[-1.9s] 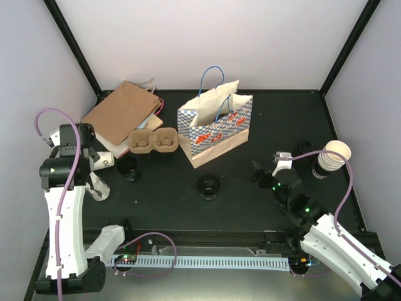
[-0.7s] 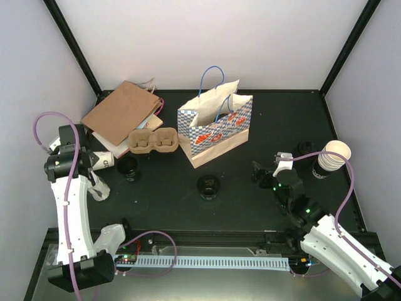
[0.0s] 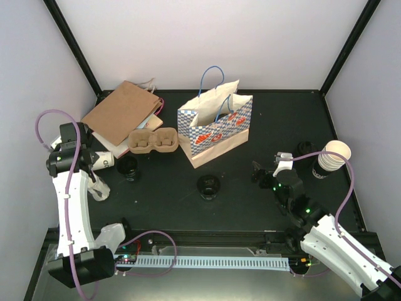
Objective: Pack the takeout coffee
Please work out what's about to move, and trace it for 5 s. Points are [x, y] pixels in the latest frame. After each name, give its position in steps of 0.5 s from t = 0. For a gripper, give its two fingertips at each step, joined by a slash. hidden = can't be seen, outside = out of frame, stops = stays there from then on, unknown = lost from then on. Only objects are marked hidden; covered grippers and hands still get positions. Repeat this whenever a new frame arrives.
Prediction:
robot's left gripper: [76, 167]/[80, 163] [76, 169]/[82, 163] [82, 164]/[89, 158] [89, 151]/[100, 145] [117, 139]/[138, 137] [156, 153]/[178, 159] [170, 159]/[189, 168] [170, 164]/[187, 174] [169, 172]/[186, 183] stops
robot's right gripper: [252, 163]/[275, 164] [252, 163]/[275, 164] [252, 163]/[275, 164] [252, 164]/[274, 165] [250, 165]/[272, 166] [256, 154]/[281, 158] [285, 144]/[308, 155] [299, 134]/[318, 147] [301, 131]/[316, 141] stops

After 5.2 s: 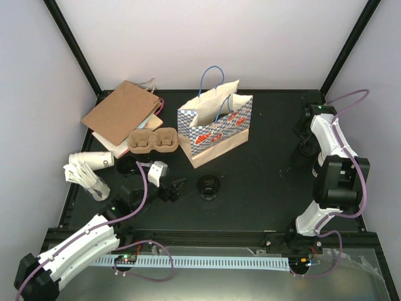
black plastic lid: [306, 148] [306, 148] [306, 148] [304, 149] [298, 153] [294, 156] stops
black plastic lid: [306, 149] [306, 149] [306, 149] [304, 150] [298, 154] [294, 157] stops
black plastic lid: [306, 150] [306, 150] [306, 150] [304, 152] [299, 156] [295, 159] stops
robot's right gripper: [303, 135]/[312, 142] [302, 138]/[310, 144] [302, 139]/[308, 144] [298, 140]/[305, 145] [285, 143]/[292, 148] [283, 145]/[292, 150] [288, 140]/[299, 145] [285, 140]/[308, 148] [283, 149]/[305, 154] [284, 151]/[304, 155] [284, 152]/[303, 156]

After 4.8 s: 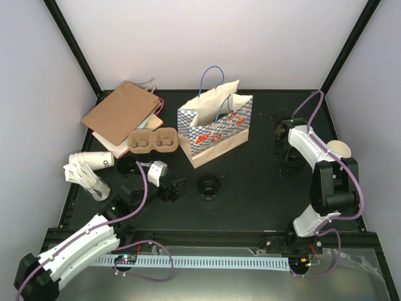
black plastic lid: [294, 156] [295, 155] [296, 152] [295, 154] [293, 154] [284, 158] [280, 168] [277, 177] [269, 180] [256, 178] [230, 180]
black plastic lid: [294, 157] [295, 157] [296, 156] [295, 156] [294, 156] [286, 162] [282, 172] [278, 183] [276, 189] stops
robot's right gripper: [284, 152]/[303, 156] [286, 151]/[304, 154] [288, 145]/[306, 149] [286, 148]/[304, 152] [285, 148]/[303, 153] [270, 154]/[289, 156] [267, 172]/[287, 178] [268, 178]/[287, 184] [268, 184]/[286, 190] [250, 177]/[268, 178] [220, 183]/[236, 176]

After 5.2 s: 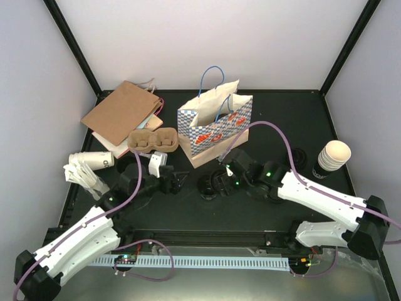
black plastic lid: [219, 181] [212, 181] [211, 182] [211, 182] [210, 182] [209, 183] [208, 184] [208, 184] [206, 183] [208, 186] [211, 190]
robot's left gripper: [173, 168]/[189, 174] [180, 172]/[190, 174] [185, 177]/[192, 178] [187, 179]/[193, 179] [189, 180]/[189, 180] [191, 182]/[191, 182] [194, 183]/[194, 183] [195, 185]/[195, 185] [195, 188]/[195, 188] [198, 191]/[198, 191] [199, 193]/[199, 193]
robot's right gripper: [214, 185]/[230, 177] [206, 185]/[221, 176] [206, 186]/[220, 176] [207, 184]/[222, 175] [206, 185]/[221, 176] [205, 187]/[220, 178] [204, 189]/[218, 180] [203, 190]/[217, 180] [201, 189]/[215, 179] [201, 191]/[215, 179] [207, 197]/[220, 186]

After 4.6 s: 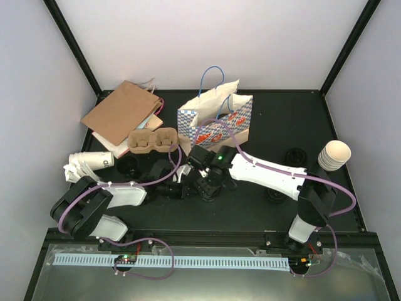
robot's left gripper: [199, 193]/[199, 193] [199, 193]/[199, 193] [196, 188]/[197, 188] [193, 184]/[196, 184] [197, 187]/[200, 187] [198, 188]/[202, 188] [200, 187]/[202, 187] [200, 188]/[203, 188] [195, 188]/[201, 188] [198, 186]/[205, 185] [202, 182]/[209, 182]

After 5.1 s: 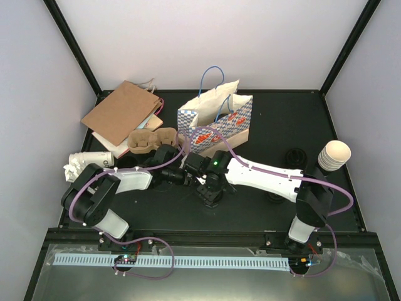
black coffee cup: [212, 194] [212, 194] [211, 195] [210, 195] [212, 189] [219, 175] [238, 152] [256, 124] [257, 115] [252, 114] [247, 112]
black plastic lid: [212, 192] [212, 192] [211, 192] [210, 192] [212, 187] [218, 172] [237, 149] [257, 119] [258, 110] [253, 109] [248, 107]
robot's left gripper: [202, 182]/[209, 182] [204, 184]/[209, 184] [204, 184]/[209, 185] [200, 183]/[206, 183] [184, 182]/[196, 183] [166, 162]/[181, 167] [158, 121]/[179, 128] [177, 90]/[197, 99] [187, 90]/[200, 96] [198, 98]/[198, 99] [212, 101]/[212, 101]
robot's right gripper: [205, 199]/[216, 186] [206, 199]/[217, 186] [206, 199]/[217, 186] [204, 200]/[215, 187] [202, 198]/[214, 185] [209, 185]/[223, 174] [235, 151]/[254, 146] [253, 129]/[275, 125] [253, 97]/[276, 94] [231, 97]/[251, 92] [242, 110]/[263, 105]

